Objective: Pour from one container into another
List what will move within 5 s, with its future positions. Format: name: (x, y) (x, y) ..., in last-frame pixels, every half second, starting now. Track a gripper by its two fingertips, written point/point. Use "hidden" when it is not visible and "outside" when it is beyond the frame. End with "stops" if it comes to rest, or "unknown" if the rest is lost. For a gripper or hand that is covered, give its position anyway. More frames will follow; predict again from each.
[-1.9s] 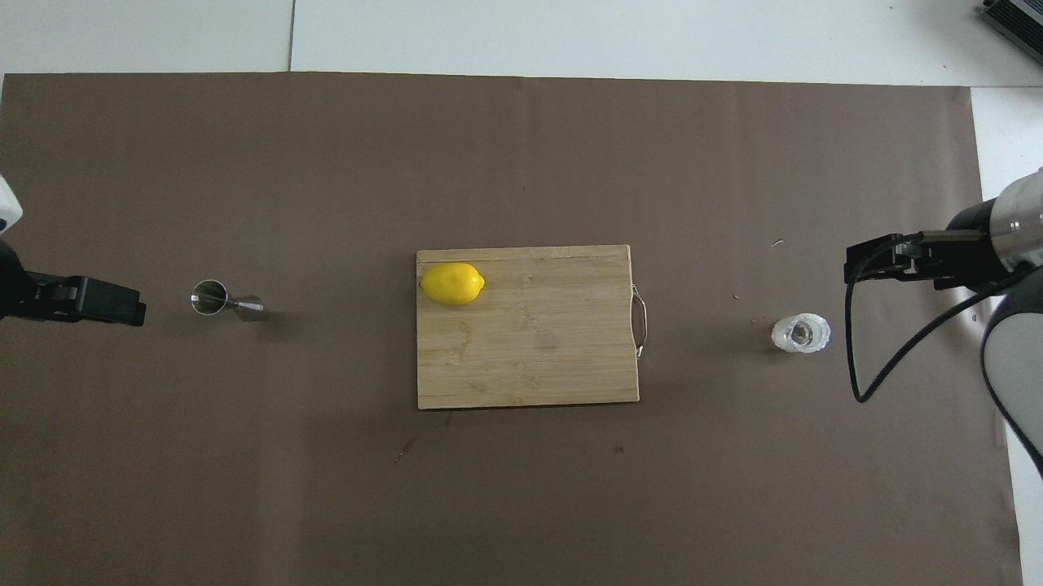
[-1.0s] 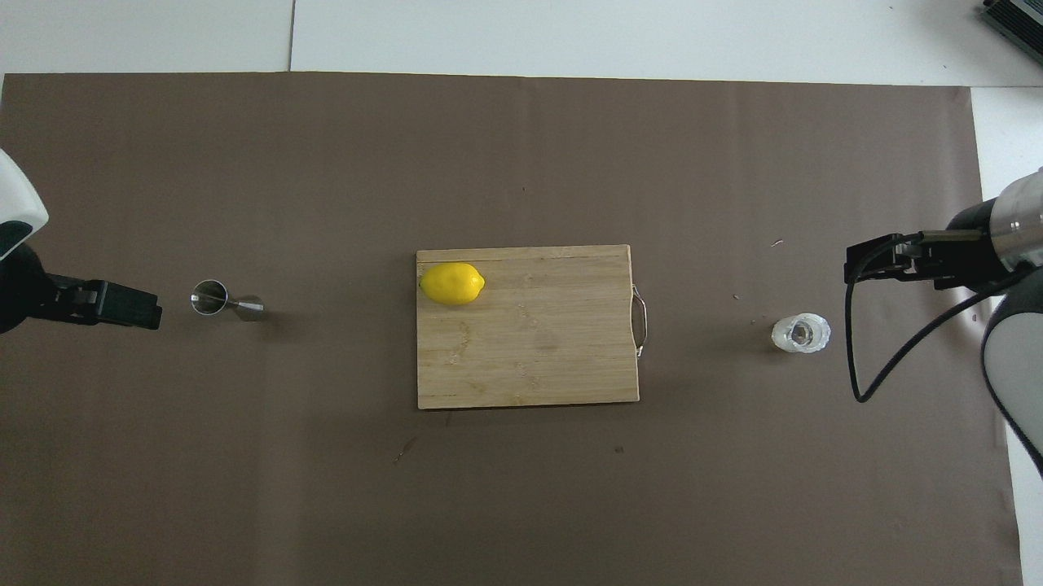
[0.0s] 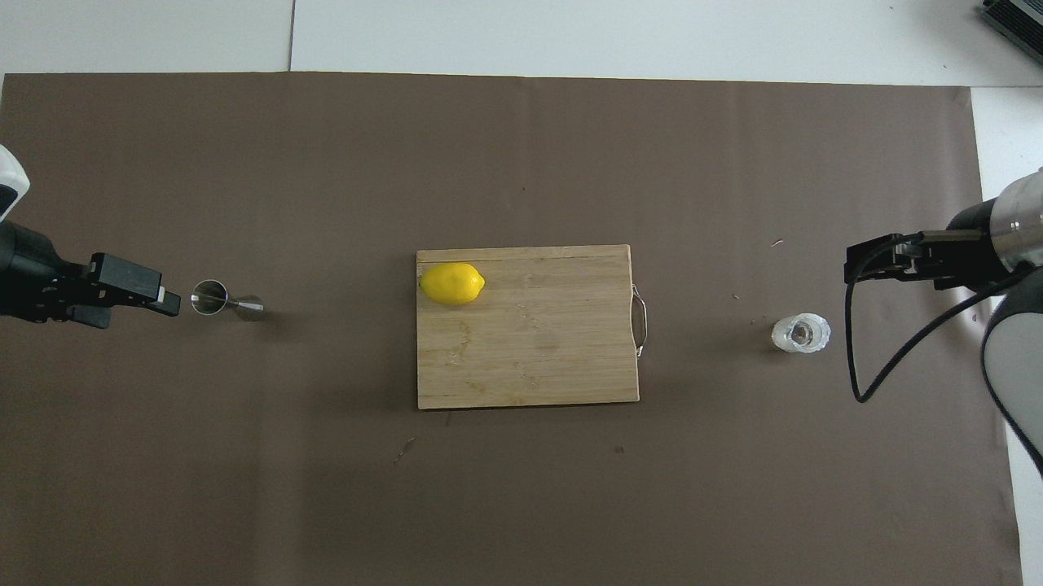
robot's left gripper: (172, 308)/(104, 318) (168, 305)/(124, 342) (179, 285)/(146, 346) (179, 263)/(153, 330) (172, 259)/(148, 327) (191, 264)/(166, 330) (204, 271)/(178, 334) (213, 267)/(190, 327) (221, 268)/(198, 328) (224, 270)/(202, 327) (226, 273)/(207, 324)

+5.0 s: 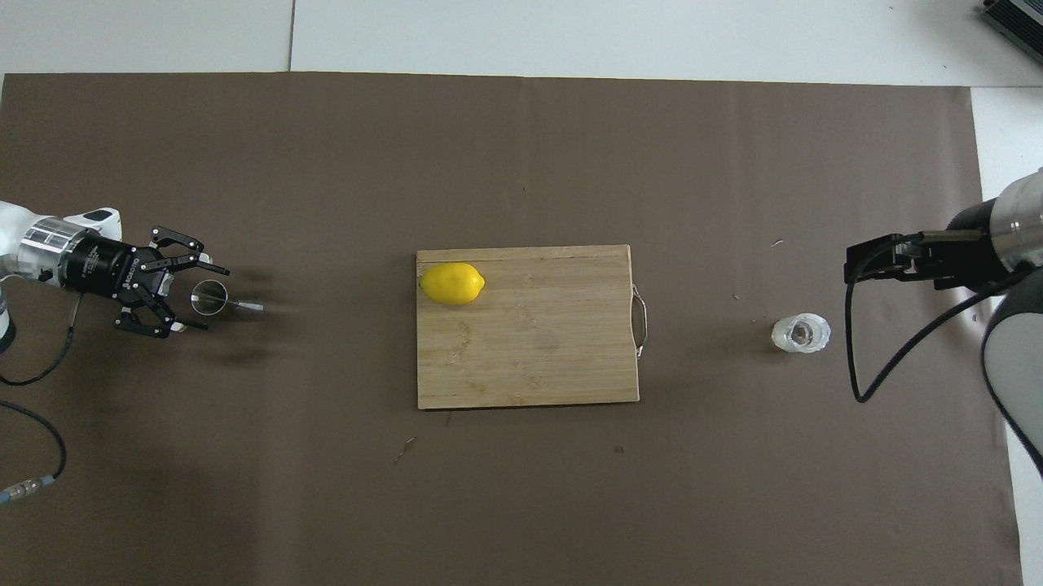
steel jigger: (225, 301) (225, 301) (226, 300) (232, 297) (263, 292) (380, 296) (489, 287) (550, 298) (566, 309) (563, 318) (559, 321)
robot's left gripper: (226, 273)/(207, 324) (228, 278)/(209, 325) (229, 285)/(216, 319) (230, 284)/(218, 317) (257, 276)/(242, 312) (378, 279)/(364, 318) (493, 263)/(488, 302) (561, 273)/(562, 309) (574, 286)/(580, 321) (569, 294)/(575, 328) (562, 289)/(571, 338)

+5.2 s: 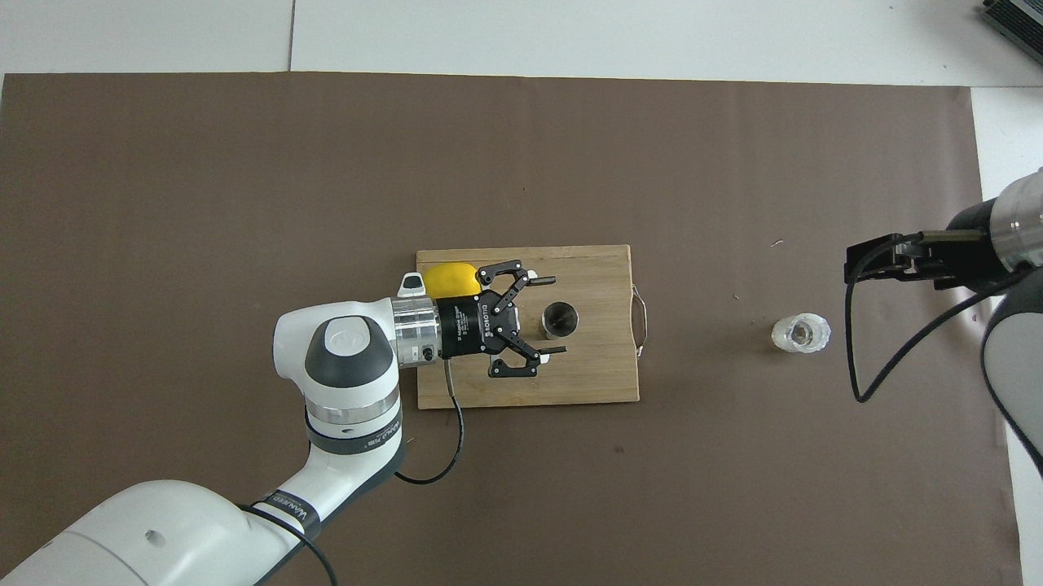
robot's left gripper: (554, 281)/(564, 342) (579, 289)/(581, 358) (534, 287)/(509, 354) (478, 287)/(424, 336) (372, 295)/(303, 311) (279, 313)/(195, 316) (199, 300)/(108, 292) (176, 293)/(84, 288) (175, 252)/(88, 253) (153, 259)/(60, 259) (151, 271)/(58, 271)

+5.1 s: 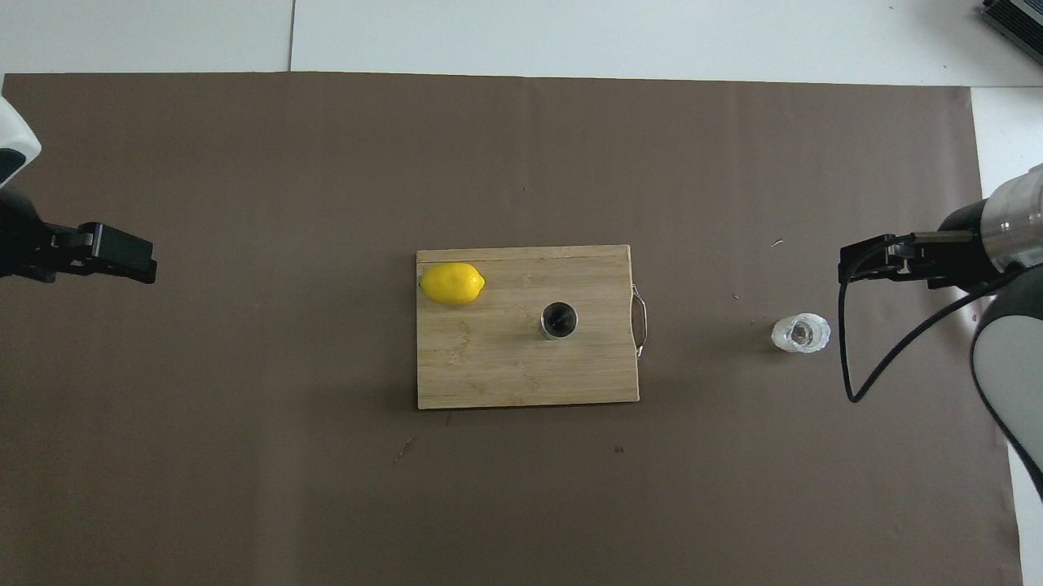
small clear glass: (800, 334) (800, 334) (800, 334) (800, 334) (800, 334) (800, 334) (800, 334) (798, 332) (797, 324) (790, 314) (766, 306)
robot's right gripper: (930, 277)/(846, 272) (928, 279)/(844, 275) (939, 279)/(861, 296) (889, 269)/(851, 326) (873, 295)/(869, 361) (853, 312)/(861, 374) (814, 306)/(825, 363) (790, 303)/(800, 359) (780, 313)/(784, 340) (770, 298)/(775, 326) (754, 291)/(759, 322)

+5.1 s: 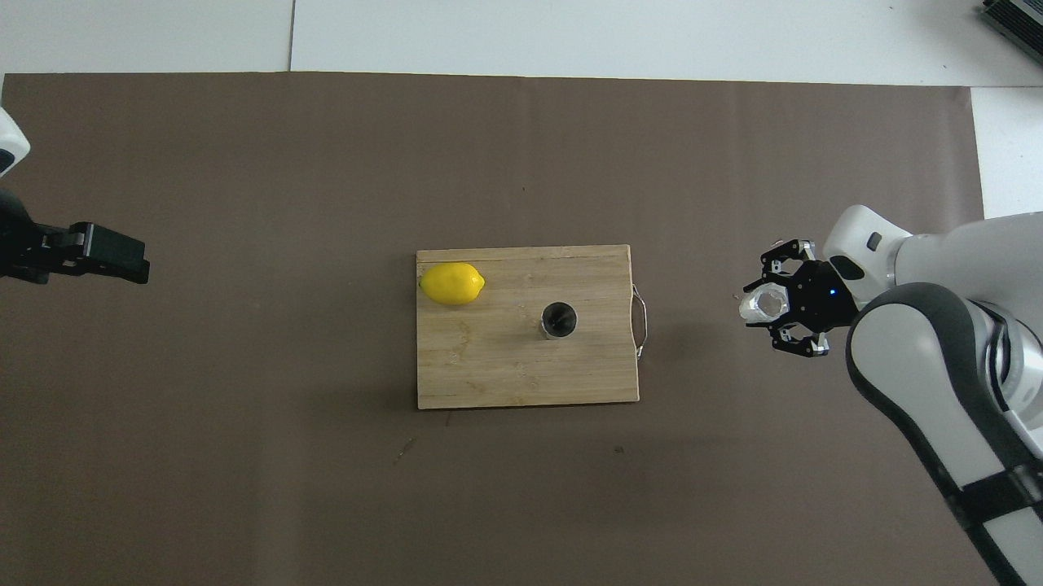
small clear glass: (763, 304) (693, 303) hidden hidden hidden (601, 295) (606, 295) (605, 297) (595, 304) stops
robot's right gripper: (748, 290)/(752, 321) (681, 287)/(680, 321) (632, 274)/(629, 308) (586, 278)/(589, 311) (568, 289)/(576, 321) (576, 285)/(587, 316) (579, 285)/(592, 314) (581, 286)/(595, 314) (573, 294)/(588, 322) stops

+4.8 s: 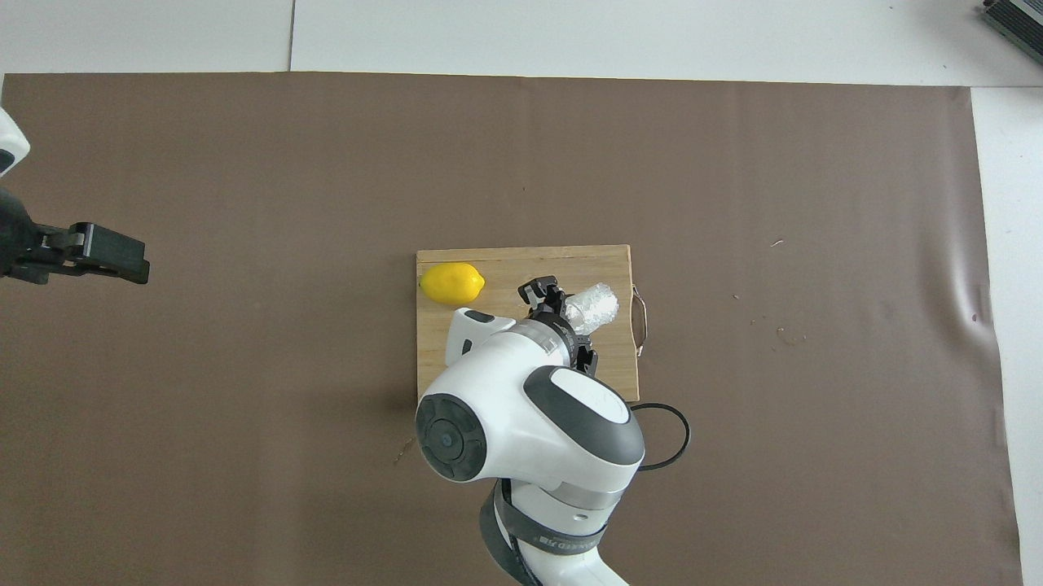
small clear glass: (592, 308) (592, 307) (593, 304) (595, 307) (603, 310) (623, 303) hidden (692, 312) (766, 305) (794, 308) (799, 316)
robot's right gripper: (570, 297)/(585, 324) (572, 296)/(587, 324) (572, 294)/(587, 321) (572, 297)/(585, 326) (578, 297)/(588, 328) (605, 290)/(613, 322) (641, 296)/(648, 327) (684, 299)/(690, 331) (753, 291)/(759, 322) (777, 298)/(782, 328) (785, 307)/(790, 338)

